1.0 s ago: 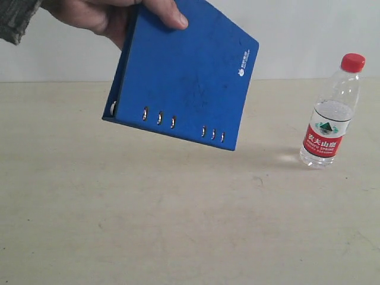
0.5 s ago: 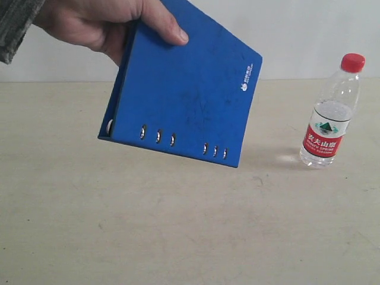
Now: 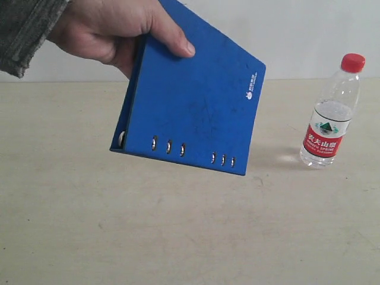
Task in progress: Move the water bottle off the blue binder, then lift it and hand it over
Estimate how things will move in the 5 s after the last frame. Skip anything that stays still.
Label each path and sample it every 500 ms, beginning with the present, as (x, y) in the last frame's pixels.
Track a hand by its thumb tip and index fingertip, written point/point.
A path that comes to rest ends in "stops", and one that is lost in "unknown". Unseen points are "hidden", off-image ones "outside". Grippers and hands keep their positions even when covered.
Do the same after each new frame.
blue ring binder: (191, 94) (190, 87) (191, 88) (192, 94) (189, 95) (190, 98) (187, 93) (187, 92) (190, 97) (189, 100) (195, 106)
human hand: (192, 53)/(140, 83) (191, 47)/(141, 75) (193, 47)/(143, 76) (193, 53)/(144, 81) (190, 54)/(140, 82) (191, 57)/(139, 85) (187, 52)/(136, 80) (187, 50)/(135, 79) (191, 55)/(136, 84) (191, 59)/(135, 87) (197, 65)/(141, 93)

